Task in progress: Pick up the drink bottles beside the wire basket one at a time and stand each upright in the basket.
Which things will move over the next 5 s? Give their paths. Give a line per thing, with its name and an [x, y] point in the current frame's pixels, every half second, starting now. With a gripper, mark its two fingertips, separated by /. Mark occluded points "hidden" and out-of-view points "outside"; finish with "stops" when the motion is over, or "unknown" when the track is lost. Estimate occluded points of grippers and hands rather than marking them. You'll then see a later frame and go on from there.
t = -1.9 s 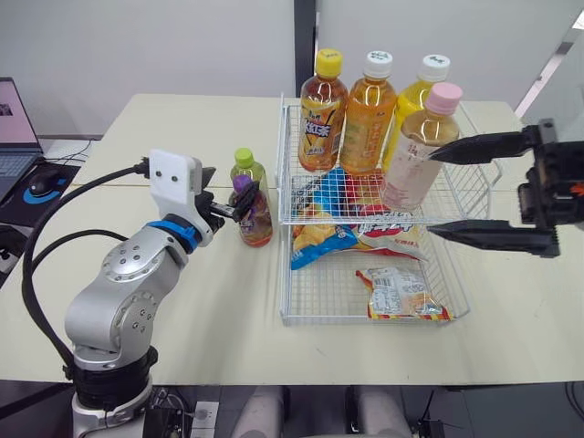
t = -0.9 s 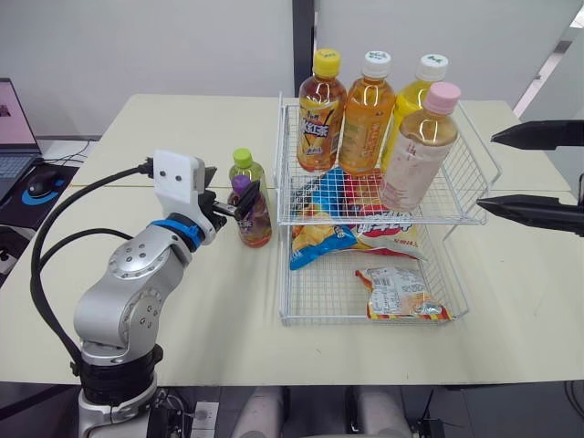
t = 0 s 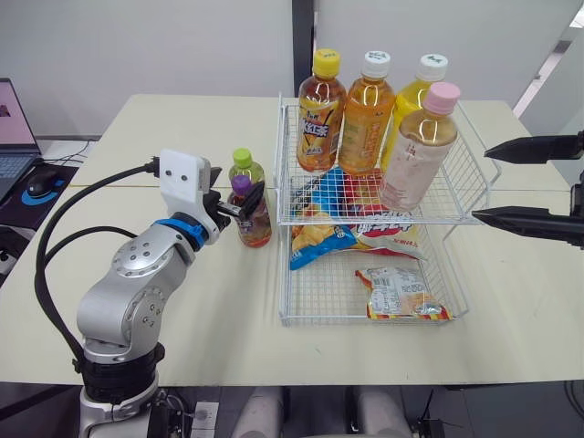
purple-capped iced tea bottle: [252, 214] [252, 214] [252, 214] [252, 214] [251, 214] [224, 189] [189, 113] [217, 50] [355, 109] [330, 123] [342, 132]
left gripper: [222, 168]/[264, 182] [224, 160]/[267, 172] [222, 170]/[263, 183] [235, 169]/[269, 180] [240, 172]/[261, 179] [218, 141]/[235, 151] [174, 35]/[190, 44] [205, 0]/[222, 0] [388, 23]/[406, 42] [360, 52]/[371, 73] [369, 48]/[384, 75]
right gripper: [484, 154]/[471, 214] [480, 156]/[467, 217] [476, 157]/[463, 217] [476, 156]/[462, 216] [476, 156]/[462, 216] [475, 155]/[460, 215] [478, 151]/[462, 211] [480, 145]/[464, 206] [476, 142]/[460, 203] [495, 126]/[477, 190] [500, 123]/[481, 186]

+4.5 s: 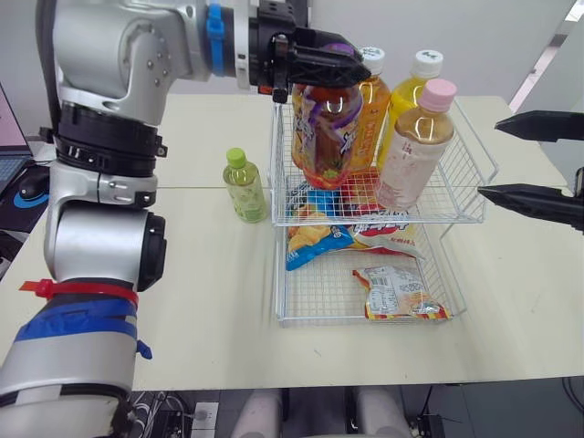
purple-capped iced tea bottle: [330, 123] [342, 132] [353, 141] [358, 145] stops
left gripper: [360, 52]/[371, 73] [369, 48]/[384, 75] [379, 44]/[396, 78] [288, 31]/[316, 66] [157, 34]/[199, 66] [137, 128]/[180, 151] [143, 162]/[187, 182] [175, 153]/[216, 172] [190, 148]/[231, 165] stops
right gripper: [495, 126]/[477, 190] [500, 123]/[481, 186] [505, 121]/[484, 183] [510, 120]/[487, 183] [508, 121]/[485, 186] [482, 128]/[466, 195] [470, 135]/[456, 202] [468, 138]/[454, 205] [470, 138]/[456, 207] [473, 139]/[459, 208] [453, 143]/[441, 216]

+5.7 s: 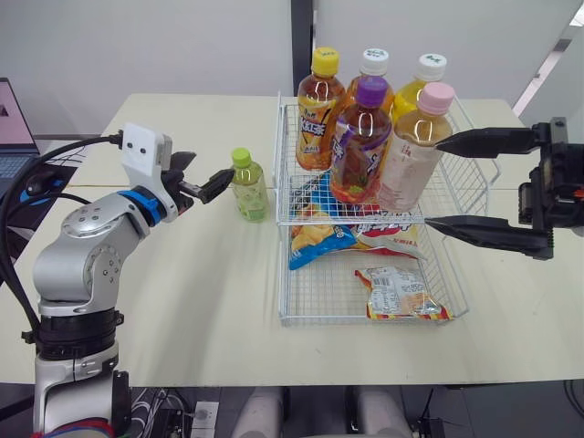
green-capped green tea bottle: [248, 186] [248, 186] [248, 186] [248, 186] [245, 187] [220, 155] [209, 94] [225, 63] [257, 95] [288, 128] [297, 140]
left gripper: [196, 153]/[235, 170] [206, 151]/[245, 165] [224, 147]/[261, 158] [235, 144]/[264, 152] [236, 149]/[254, 153] [210, 106]/[227, 112] [196, 38]/[213, 42] [213, 10]/[230, 13] [257, 33]/[273, 45] [300, 57]/[316, 77] [308, 55]/[327, 82]
right gripper: [435, 146]/[424, 221] [438, 147]/[427, 221] [441, 148]/[430, 222] [443, 149]/[431, 224] [443, 149]/[431, 224] [445, 150]/[433, 224] [453, 147]/[440, 219] [464, 140]/[450, 212] stops

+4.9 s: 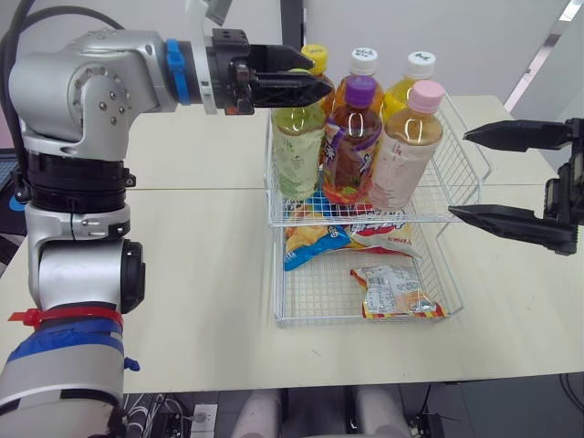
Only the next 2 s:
left gripper: [315, 63]/[333, 89] [278, 21]/[302, 54] [141, 89]/[182, 124] [114, 138]/[162, 157] [99, 167]/[150, 177]
right gripper: [464, 136]/[448, 209] [464, 135]/[448, 207] [537, 80]/[503, 144] [567, 147]/[523, 176] [582, 187]/[535, 195]

